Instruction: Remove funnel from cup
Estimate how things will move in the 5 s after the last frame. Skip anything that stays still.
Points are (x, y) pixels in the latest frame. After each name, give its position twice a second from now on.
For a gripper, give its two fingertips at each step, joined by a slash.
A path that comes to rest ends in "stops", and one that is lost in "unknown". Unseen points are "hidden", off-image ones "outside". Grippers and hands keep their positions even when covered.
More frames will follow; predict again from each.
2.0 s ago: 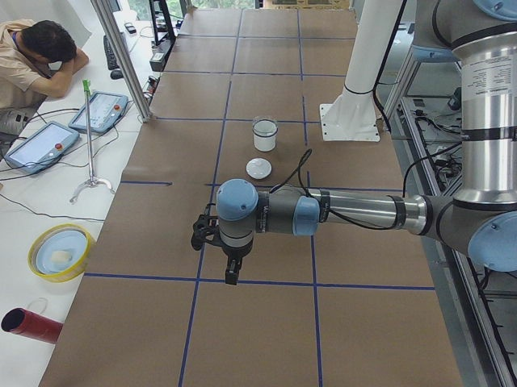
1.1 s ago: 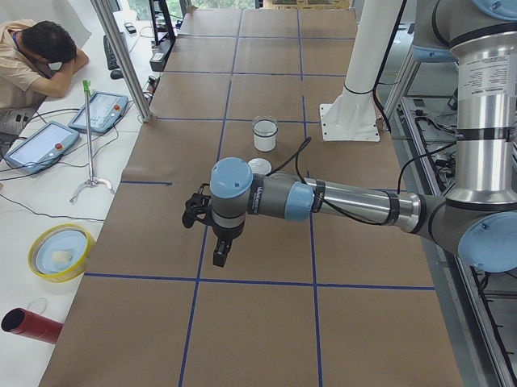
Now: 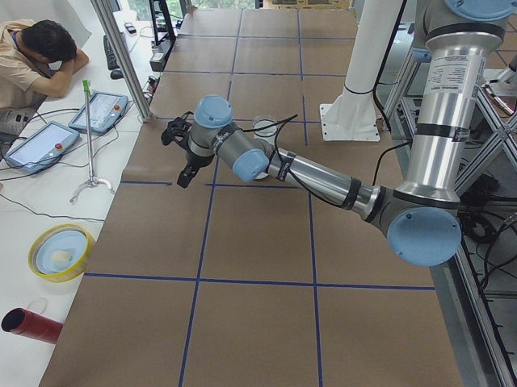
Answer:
clear funnel: (265, 126) (265, 126) (265, 126) (265, 126) (265, 126) (265, 126) (260, 119) (251, 109) (240, 103) (212, 115) (199, 137)
robot's left gripper: (185, 186)/(200, 166) (220, 151)/(225, 131) (250, 116)/(247, 100) (263, 118)/(260, 104) (264, 124)/(261, 112) (264, 125)/(262, 115) (263, 119)/(263, 119) (259, 105)/(259, 105) (237, 91)/(236, 91) (206, 105)/(206, 104) (188, 132)/(187, 131)

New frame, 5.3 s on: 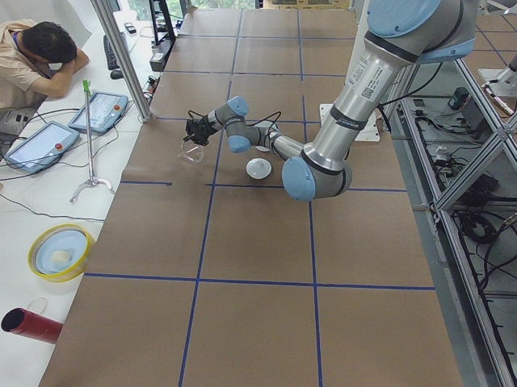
robot's left gripper: (186, 141)/(186, 140) (188, 147)/(183, 138) (193, 137)/(186, 118) (210, 121)/(209, 104) (230, 129)/(231, 113) (243, 151)/(244, 134) (251, 167)/(253, 151) (257, 171)/(258, 156) (258, 170)/(259, 160) stops

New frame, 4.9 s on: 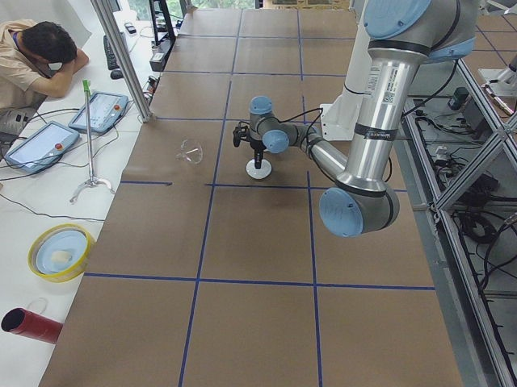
white round lid: (258, 168) (258, 168) (258, 163) (259, 149) (261, 133) (262, 117) (263, 119) (264, 122) (264, 125) stops
robot's left gripper: (258, 169)/(259, 160) (259, 169)/(260, 161) (258, 163)/(259, 157) (255, 137)/(256, 131) (260, 108)/(259, 103) (263, 114)/(262, 109) (263, 122)/(262, 117) (264, 123)/(263, 118) (265, 123)/(264, 118) (266, 126)/(265, 121) (266, 128)/(265, 121)

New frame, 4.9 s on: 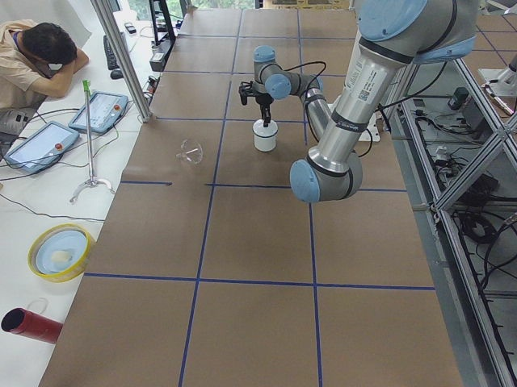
robot's left gripper: (266, 127)/(265, 122) (266, 124)/(264, 110) (246, 129)/(249, 113) (224, 176)/(228, 156) (222, 258)/(229, 231) (229, 287)/(232, 257) (227, 289)/(230, 258) (230, 291)/(234, 260) (227, 288)/(233, 258) stops

